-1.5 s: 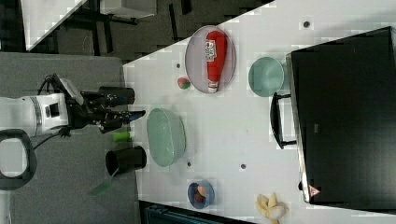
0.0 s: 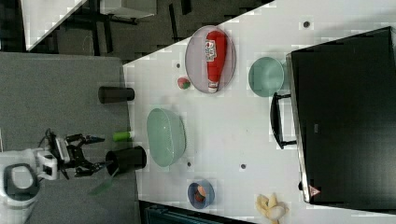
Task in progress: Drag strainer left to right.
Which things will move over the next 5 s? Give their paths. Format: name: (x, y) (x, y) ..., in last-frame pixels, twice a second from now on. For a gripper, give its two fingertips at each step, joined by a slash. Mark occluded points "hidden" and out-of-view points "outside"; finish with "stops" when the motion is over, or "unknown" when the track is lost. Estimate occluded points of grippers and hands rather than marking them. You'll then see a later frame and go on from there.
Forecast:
green strainer: (166, 137) (166, 137) (166, 137) (167, 137) (168, 136) (178, 136) (189, 135) (200, 134) (215, 134) (228, 134) (239, 134)
robot gripper: (105, 140)/(113, 162) (133, 136)/(136, 161) (149, 132)/(151, 157) (161, 128)/(162, 153) (172, 123)/(173, 149) (184, 121)/(185, 148) (196, 120)/(197, 147) (207, 118)/(209, 147) (225, 116)/(226, 146) (240, 115)/(243, 146) (241, 117)/(245, 148)

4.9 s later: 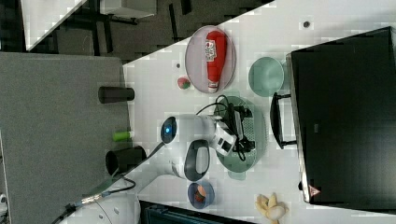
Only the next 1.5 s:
robot gripper: (252, 114)/(255, 145) (204, 127)/(212, 156) (155, 140)/(169, 166) (128, 148)/(145, 172)

